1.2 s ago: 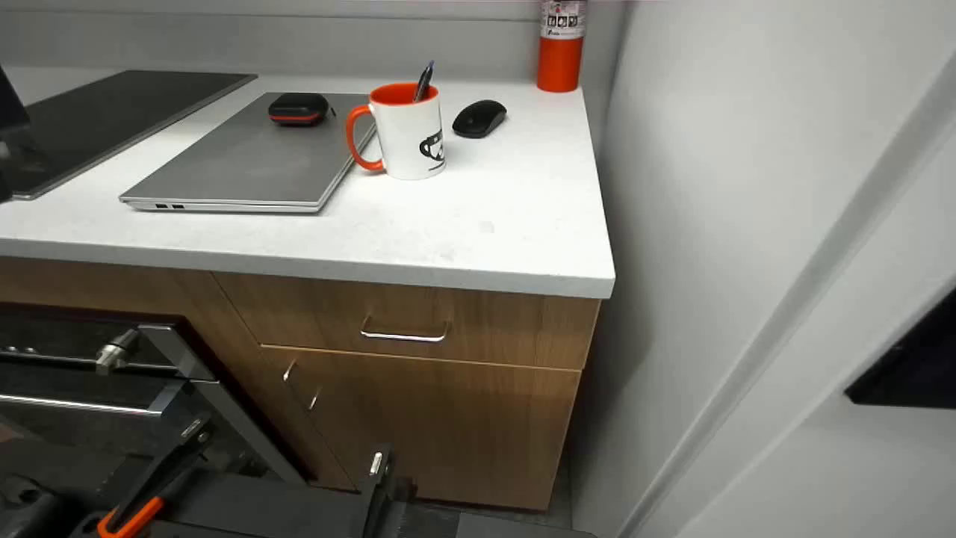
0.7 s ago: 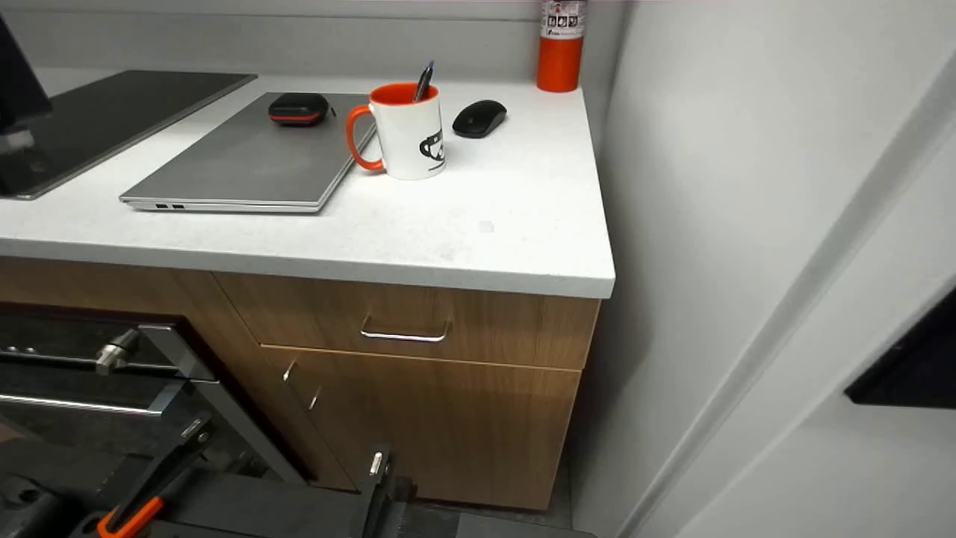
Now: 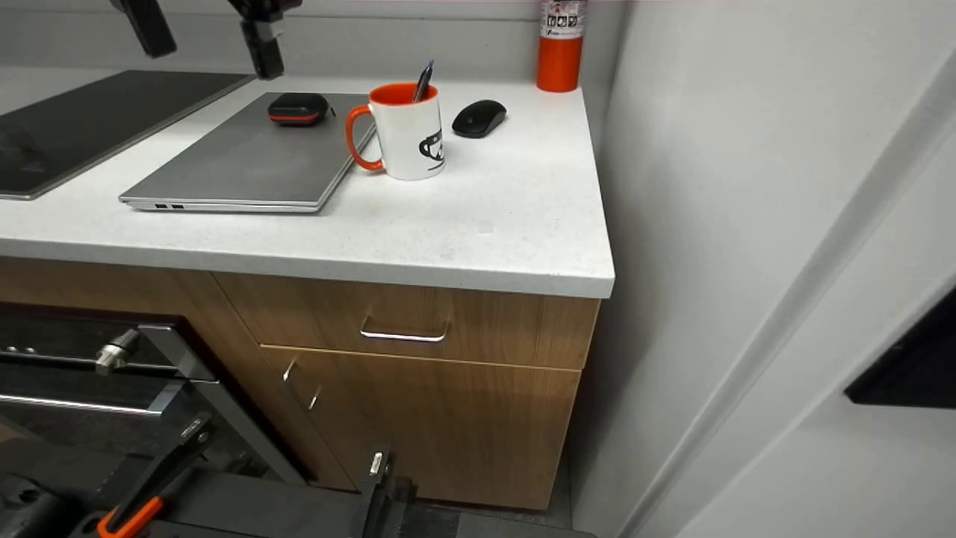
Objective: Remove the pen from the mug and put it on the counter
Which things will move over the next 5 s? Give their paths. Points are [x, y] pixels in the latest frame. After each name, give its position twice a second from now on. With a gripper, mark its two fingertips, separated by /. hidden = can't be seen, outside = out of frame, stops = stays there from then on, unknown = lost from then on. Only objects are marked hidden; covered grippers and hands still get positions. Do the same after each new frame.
black pen: [409, 117] [409, 117] [409, 117] [409, 117] [409, 117] [409, 117] [409, 117] [410, 116] [407, 83] [416, 30] [456, 62]
black robot gripper: [161, 54]/[270, 76] [180, 51]/[284, 73] [244, 47]/[336, 67] [311, 44]/[391, 61] [372, 41]/[439, 56] [389, 46]/[450, 64] [405, 62]/[450, 76] [424, 75]/[442, 81] [429, 75]/[438, 79] outside outside

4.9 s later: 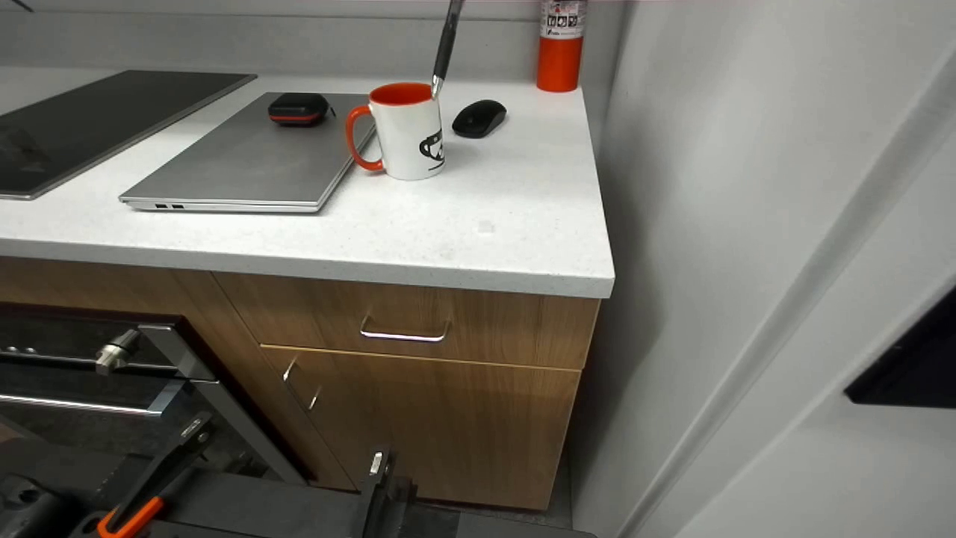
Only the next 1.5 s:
black pen: [450, 30] [474, 146] [502, 189] [536, 226]
black robot gripper: outside [499, 102]/[507, 107] [531, 146]/[544, 151] [521, 131]/[565, 140]

